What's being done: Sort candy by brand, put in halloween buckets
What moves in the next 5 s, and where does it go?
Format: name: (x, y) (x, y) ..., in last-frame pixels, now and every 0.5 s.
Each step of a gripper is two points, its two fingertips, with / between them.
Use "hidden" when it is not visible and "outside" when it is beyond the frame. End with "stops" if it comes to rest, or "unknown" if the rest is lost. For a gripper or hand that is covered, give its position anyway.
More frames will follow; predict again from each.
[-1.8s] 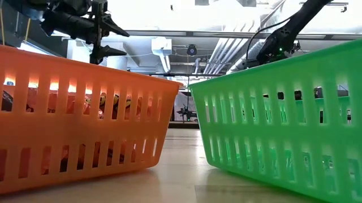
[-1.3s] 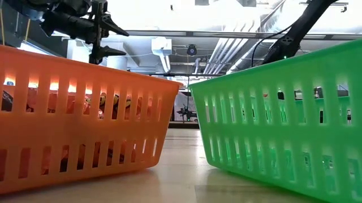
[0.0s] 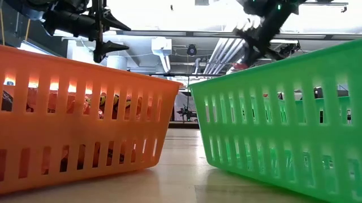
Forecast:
robot's left gripper: (129, 48)/(131, 31) (132, 43)/(135, 24) (136, 37)/(140, 17) (136, 37)/(140, 17) (133, 45)/(138, 25) (104, 96)/(116, 90) (95, 123)/(103, 123) (101, 124)/(106, 124) (105, 111)/(105, 111) (107, 88)/(107, 88) (113, 114)/(113, 114)
robot's right gripper: (238, 73)/(238, 73) (200, 36)/(200, 36) outside outside/(69, 33) (259, 108)/(244, 116) (229, 45)/(233, 59) (222, 55)/(229, 67) (222, 59)/(229, 70) (223, 59)/(230, 71) (223, 64)/(230, 73) (222, 64)/(231, 75)

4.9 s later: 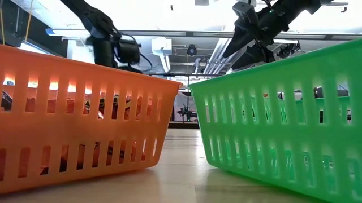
robot's left gripper: (110, 113)/(111, 112) (109, 127)/(108, 128) (109, 125)/(109, 125) (119, 79)/(119, 79) (118, 21)/(118, 21) (57, 2)/outside (87, 21)/outside (136, 63)/(143, 52) (135, 75)/(139, 65) stops
robot's right gripper: (222, 64)/(231, 75) (222, 64)/(231, 75) (223, 64)/(231, 75) (237, 67)/(244, 77) (269, 74)/(275, 82) (278, 68)/(278, 77) (281, 66)/(280, 76) (250, 92)/(262, 97) (270, 114)/(271, 114) (276, 130)/(276, 130) (272, 136)/(272, 136)

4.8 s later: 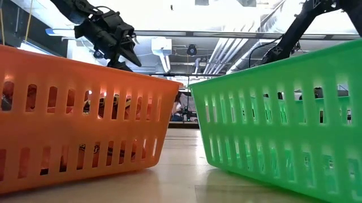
robot's left gripper: (135, 76)/(140, 66) (136, 75)/(140, 66) (136, 75)/(140, 66) (132, 77)/(136, 69) (132, 77)/(137, 68) (162, 34)/(162, 18) outside outside outside outside outside
robot's right gripper: (276, 135)/(276, 135) (255, 136)/(255, 136) (232, 137)/(232, 137) (277, 142)/(277, 142) (288, 104)/(288, 104) (289, 126)/(300, 132) (283, 130)/(294, 139) (288, 138)/(294, 143) (234, 73)/(234, 74) (175, 24)/(175, 24) (102, 27)/(105, 32)

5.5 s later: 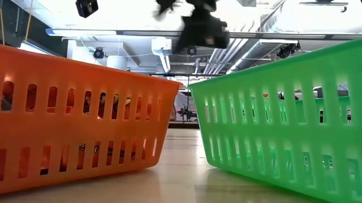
robot's left gripper: outside (123, 62)/(130, 52) (99, 104)/(107, 104) (88, 120)/(97, 122) (95, 122)/(96, 122) (109, 85)/(109, 85) (99, 12)/(99, 12) outside (78, 4)/outside (101, 89)/(109, 84) (92, 122)/(99, 122)
robot's right gripper: (160, 35)/(175, 63) (278, 103)/(282, 112) (262, 86)/(265, 101) (238, 76)/(246, 91) (235, 74)/(242, 89) (235, 75)/(241, 89) (232, 79)/(238, 91) (233, 80)/(239, 91) (239, 84)/(244, 95) (235, 84)/(242, 95) (225, 75)/(236, 89)

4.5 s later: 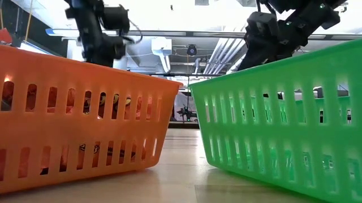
pink candy pouch: hidden hidden hidden hidden hidden hidden hidden hidden hidden (144, 82) (179, 44)
robot's left gripper: (101, 89)/(109, 84) (92, 122)/(99, 122) (96, 129)/(101, 129) (98, 129)/(98, 129) (124, 87)/(124, 87) (116, 97)/(119, 96) (121, 113)/(131, 115) (113, 128)/(123, 133) (118, 128)/(121, 130) (129, 105)/(129, 105) (177, 20)/(177, 20)
robot's right gripper: (235, 84)/(242, 95) (225, 75)/(236, 89) (215, 59)/(224, 75) (216, 59)/(225, 75) outside/(228, 16) (239, 16)/(242, 38) (240, 37)/(245, 58) (239, 38)/(244, 59) (237, 40)/(242, 60) (238, 34)/(243, 54) outside/(247, 12)

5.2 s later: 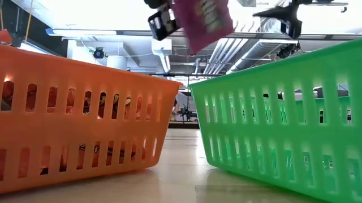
pink candy pouch: (203, 18) (276, 60) (305, 165) stops
robot's left gripper: outside outside (210, 24)/outside (122, 89)/(127, 86) (146, 71)/(149, 62) (154, 60)/(158, 50) (154, 62)/(159, 53) (154, 62)/(159, 52) (155, 62)/(159, 52) (154, 61)/(159, 51) (148, 42)/(150, 30)
robot's right gripper: (250, 3)/(251, 23) (256, 23)/(259, 42) (255, 21)/(258, 40) (249, 29)/(254, 45) (273, 97)/(288, 101) (270, 127)/(283, 130) (269, 131)/(283, 134) (263, 128)/(273, 132) (257, 128)/(267, 131) (254, 135)/(264, 138) (256, 126)/(256, 126)

